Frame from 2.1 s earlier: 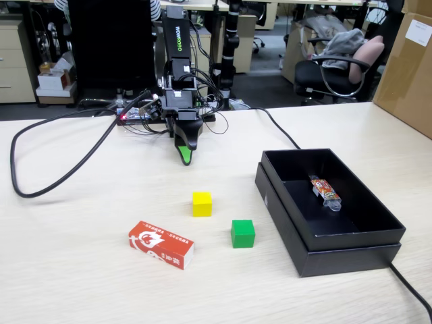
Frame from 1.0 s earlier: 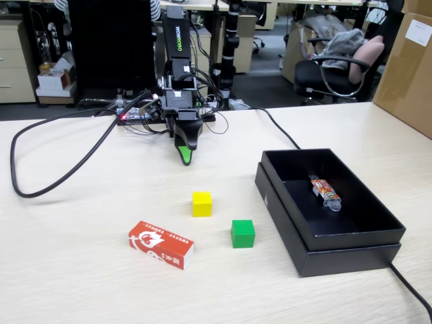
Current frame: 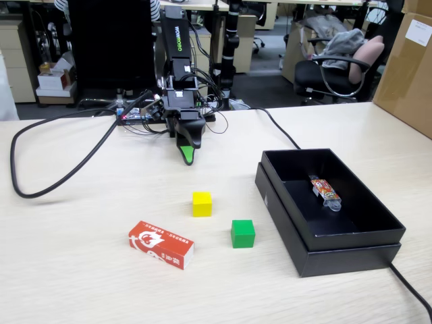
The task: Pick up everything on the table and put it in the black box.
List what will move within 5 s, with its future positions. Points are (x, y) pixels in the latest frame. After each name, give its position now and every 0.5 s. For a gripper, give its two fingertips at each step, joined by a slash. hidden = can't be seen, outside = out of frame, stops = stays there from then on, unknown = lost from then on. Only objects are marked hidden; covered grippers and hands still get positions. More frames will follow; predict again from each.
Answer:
yellow cube: (202, 204) (202, 204) (202, 204) (202, 204) (202, 204) (201, 203) (208, 198) (240, 178) (273, 159) (293, 154) (293, 171)
black robot gripper: (190, 164)/(198, 148) (188, 140)/(194, 132) (193, 160)/(198, 160) (199, 181)/(203, 188) (205, 201)/(207, 216) (204, 203)/(205, 216) (209, 201)/(211, 211) (241, 181)/(246, 190) (272, 161)/(280, 169) (288, 143)/(301, 147) (280, 126)/(300, 124)

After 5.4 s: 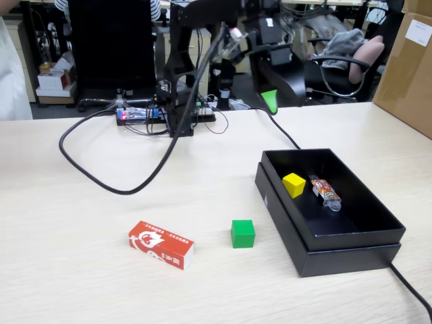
red and white carton: (161, 245) (161, 245) (161, 245) (161, 245) (161, 245) (164, 234) (167, 221) (221, 156) (256, 133) (275, 156) (294, 178)
black robot gripper: (273, 113)/(300, 105) (233, 154)/(248, 155) (192, 195)/(196, 205) (160, 230)/(153, 246) (160, 237)/(143, 252) (163, 231)/(150, 244) (167, 221)/(161, 232) (218, 157)/(222, 165) (244, 132)/(256, 138) (255, 143)/(272, 146) (267, 154)/(288, 155)

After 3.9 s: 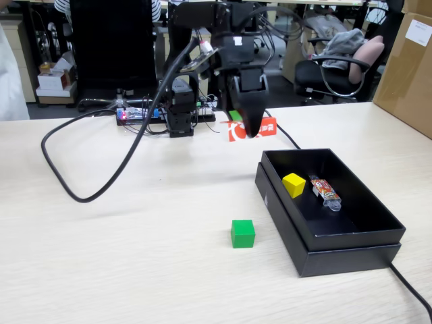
red and white carton: (252, 129) (271, 151) (290, 173) (310, 196) stops
green cube: (243, 234) (243, 234) (243, 234) (243, 234) (243, 234) (243, 234) (241, 230) (240, 212) (273, 169) (317, 143) (315, 161)
black robot gripper: (242, 130)/(252, 136) (253, 141)/(269, 145) (265, 152)/(285, 153) (276, 163)/(301, 161) (260, 191)/(278, 197) (243, 220)/(254, 233) (239, 229)/(244, 242) (238, 214)/(242, 227) (269, 172)/(279, 181) (313, 145)/(330, 150) (306, 152)/(331, 154)

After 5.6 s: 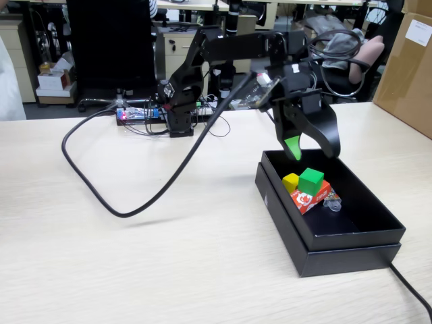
black robot gripper: (298, 161)/(333, 157) (259, 170)/(285, 168) (220, 180)/(238, 179) (204, 171)/(218, 163) (198, 169)/(212, 154) (197, 169)/(209, 148) (198, 168)/(210, 146) (197, 168)/(204, 147) stops

